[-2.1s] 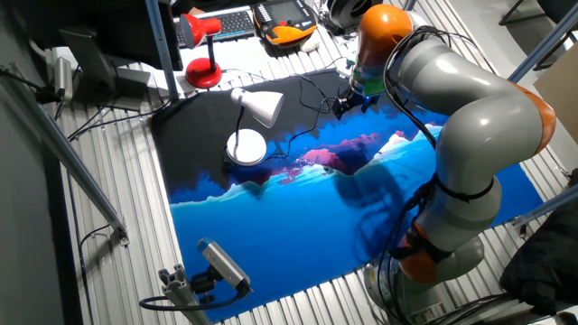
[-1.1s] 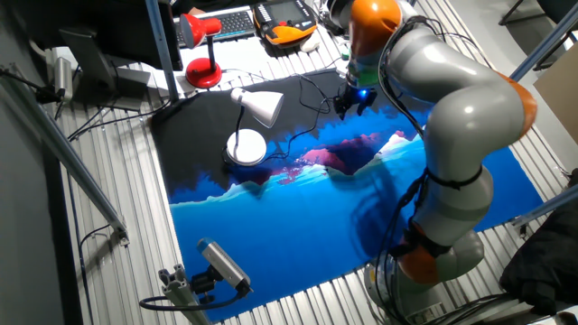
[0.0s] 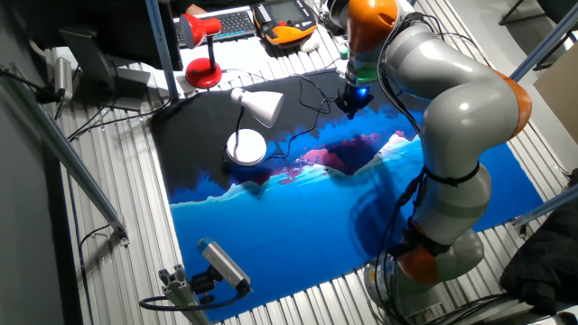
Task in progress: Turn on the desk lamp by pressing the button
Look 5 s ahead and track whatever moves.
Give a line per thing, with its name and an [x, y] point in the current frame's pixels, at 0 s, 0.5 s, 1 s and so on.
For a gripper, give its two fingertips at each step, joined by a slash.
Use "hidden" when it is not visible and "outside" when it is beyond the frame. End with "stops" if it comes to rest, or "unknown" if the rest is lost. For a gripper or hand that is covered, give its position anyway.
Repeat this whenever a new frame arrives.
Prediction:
gripper: [349, 117]/[349, 117] [349, 117]/[349, 117] [349, 117]/[349, 117] [349, 117]/[349, 117] [348, 117]/[348, 117] [348, 117]/[348, 117] [345, 116]/[345, 116] [329, 117]/[329, 117] [313, 119]/[313, 119] [298, 120]/[298, 120] [291, 123]/[291, 123]

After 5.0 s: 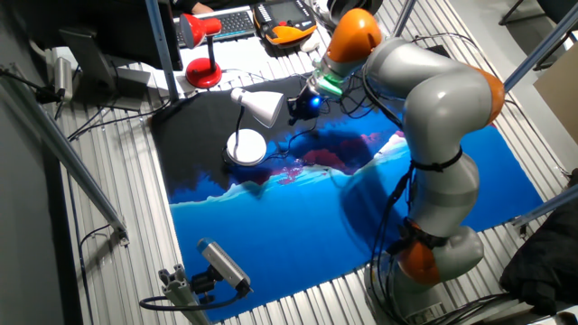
gripper: [289, 124]/[289, 124] [286, 125]/[286, 125] [286, 126]/[286, 126] [286, 126]/[286, 126] [275, 129]/[275, 129] [266, 129]/[266, 129] [259, 136]/[259, 136] [256, 140]/[256, 140] stops

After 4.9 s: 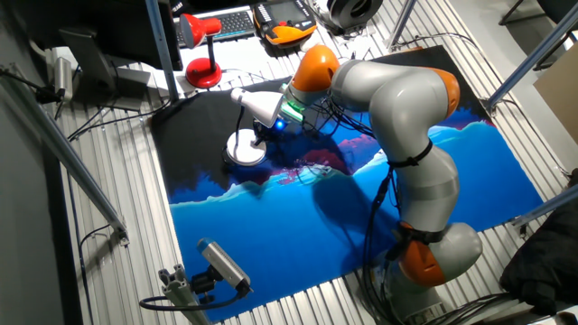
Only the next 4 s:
gripper: [256, 143]/[256, 143] [255, 144]/[255, 144] [255, 144]/[255, 144] [265, 134]/[265, 134] [281, 134]/[281, 134] [299, 135]/[299, 135] [313, 136]/[313, 136] [319, 136]/[319, 136] [318, 134]/[318, 134]

